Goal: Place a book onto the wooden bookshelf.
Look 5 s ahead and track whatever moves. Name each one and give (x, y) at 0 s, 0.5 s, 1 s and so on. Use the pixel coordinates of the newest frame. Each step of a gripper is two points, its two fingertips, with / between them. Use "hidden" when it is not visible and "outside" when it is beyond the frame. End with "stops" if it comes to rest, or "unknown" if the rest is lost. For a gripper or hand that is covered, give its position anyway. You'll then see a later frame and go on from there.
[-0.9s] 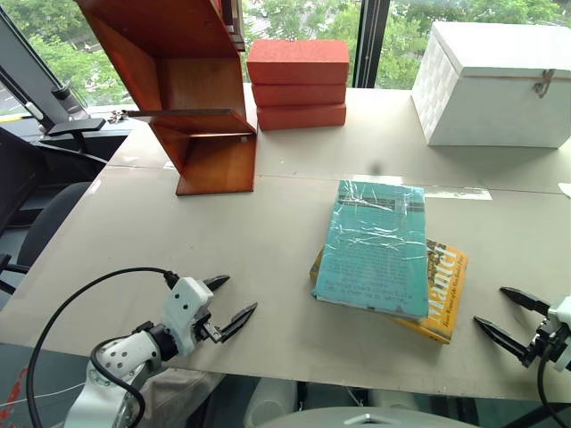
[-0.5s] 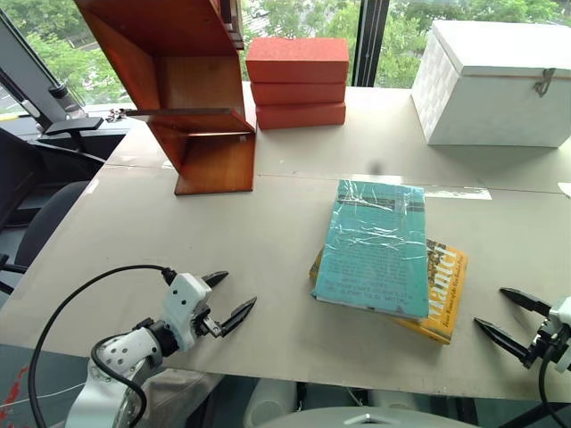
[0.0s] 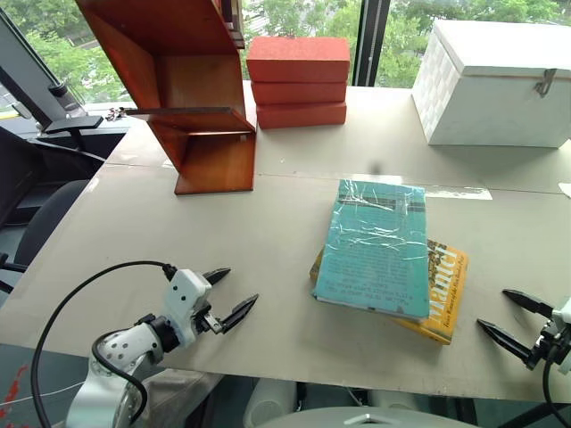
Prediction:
teal book: (376, 247) (376, 247) (376, 247) (360, 244) (340, 239) (337, 239) (336, 231) (338, 203) (265, 140) (193, 77) (182, 92)
left gripper: (230, 268)/(259, 294) (244, 233)/(262, 268) (251, 228)/(254, 270) (251, 226)/(249, 271) (248, 219)/(252, 260) (285, 235)/(297, 244) (295, 239)/(304, 242) (306, 231)/(311, 227) (234, 158)/(233, 148) (161, 85)/(155, 68) (147, 98)/(137, 79)
right gripper: (502, 291)/(476, 319) (511, 256)/(508, 259) (461, 246)/(459, 251) (410, 250)/(409, 254) (398, 243)/(396, 250) (457, 231)/(444, 274) (461, 223)/(449, 270) (467, 209)/(455, 258) (468, 151)/(455, 193) (469, 94)/(456, 128) (465, 103)/(447, 136)

